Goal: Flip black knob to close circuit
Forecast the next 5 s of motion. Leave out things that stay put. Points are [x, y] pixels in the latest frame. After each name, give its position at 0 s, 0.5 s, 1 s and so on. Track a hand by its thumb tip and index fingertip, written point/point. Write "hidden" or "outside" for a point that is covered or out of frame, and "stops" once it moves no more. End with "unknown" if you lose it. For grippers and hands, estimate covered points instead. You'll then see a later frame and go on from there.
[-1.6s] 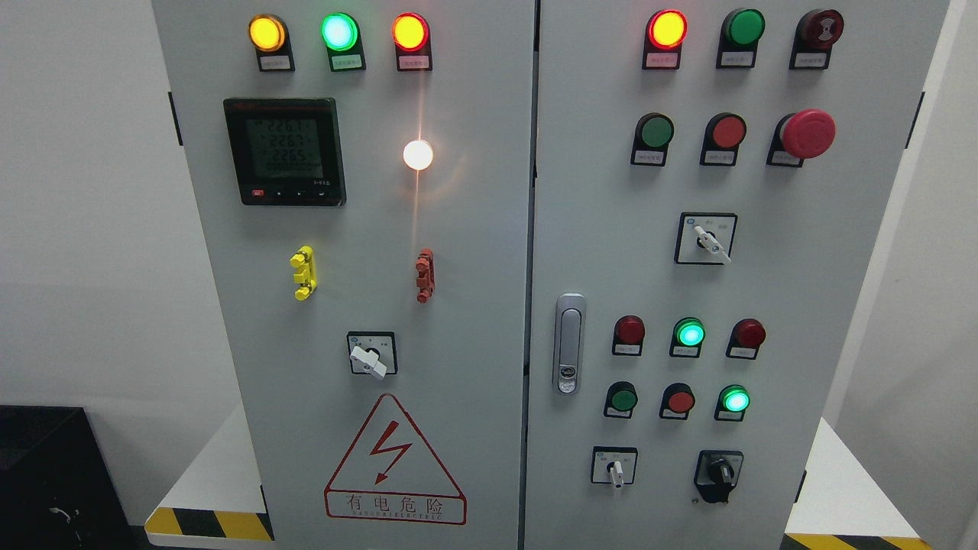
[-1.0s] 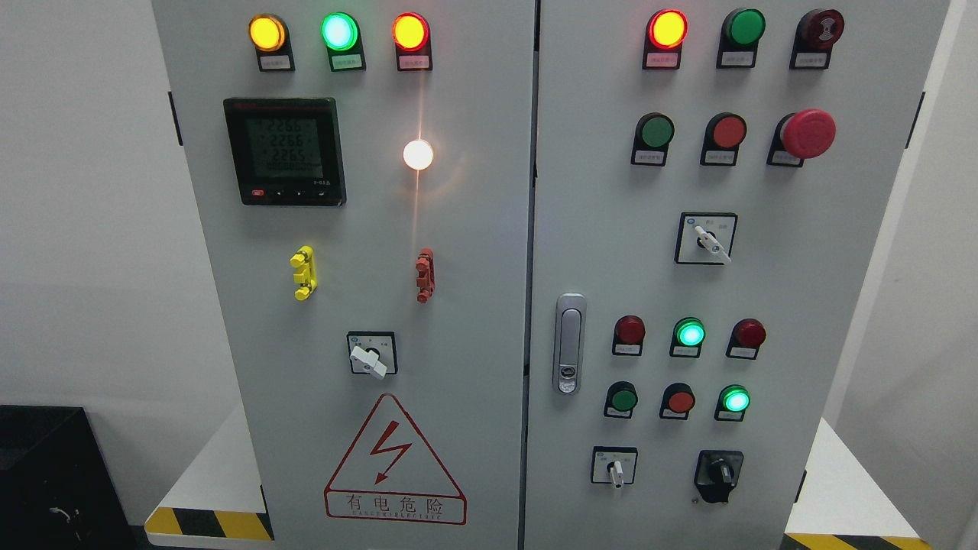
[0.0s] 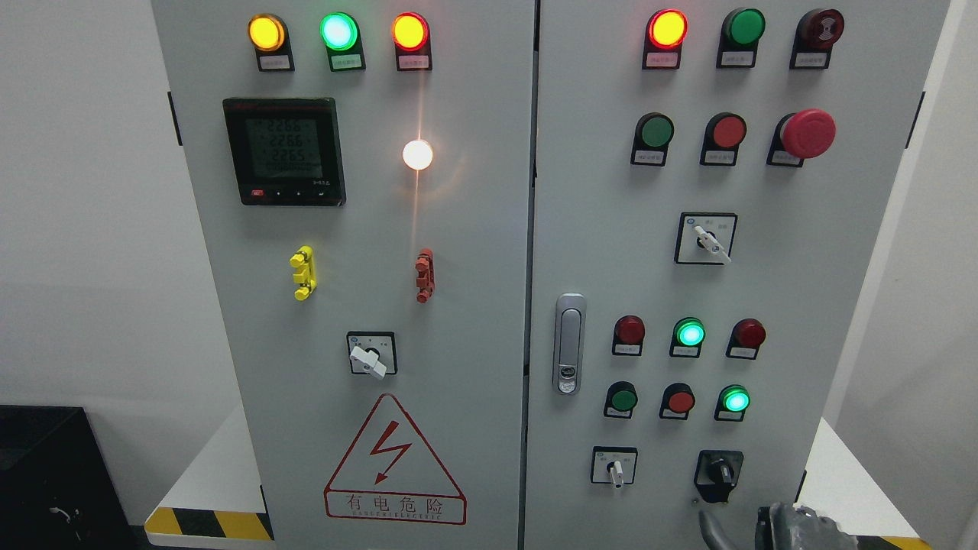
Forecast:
five-fingered robot hand: [701, 512]/[764, 512] [703, 503]/[764, 503] [704, 496]/[764, 494] [706, 492]/[767, 490] [712, 491]/[773, 488] [719, 493]/[782, 489] [723, 493]/[786, 489] [724, 493]/[787, 487] [724, 493]/[785, 487] [723, 492]/[782, 486] [713, 491]/[773, 488]

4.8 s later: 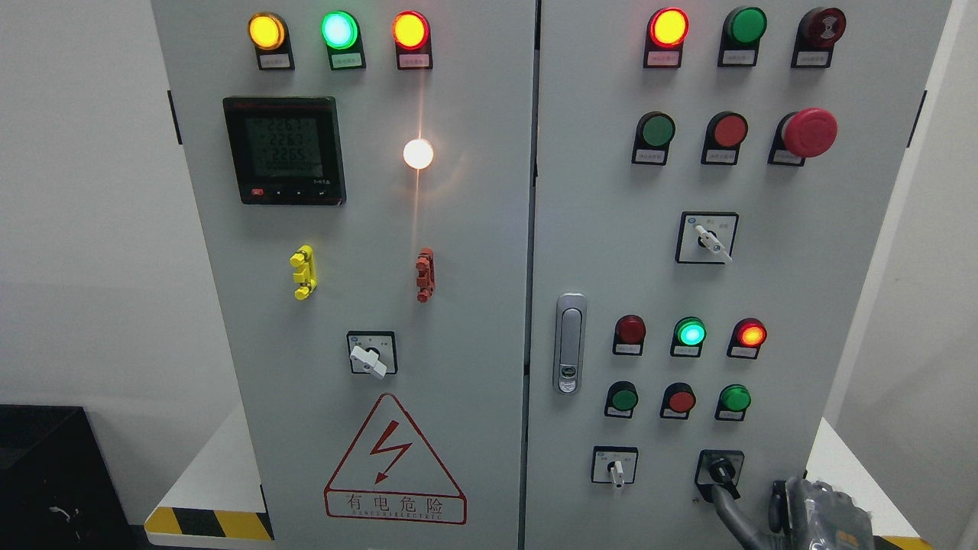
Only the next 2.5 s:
five-fingered robot hand: [717, 489]/[778, 486] [706, 495]/[764, 492] [697, 510]/[756, 506] [704, 529]/[759, 527] [708, 546]/[744, 541] [716, 548]/[737, 545]

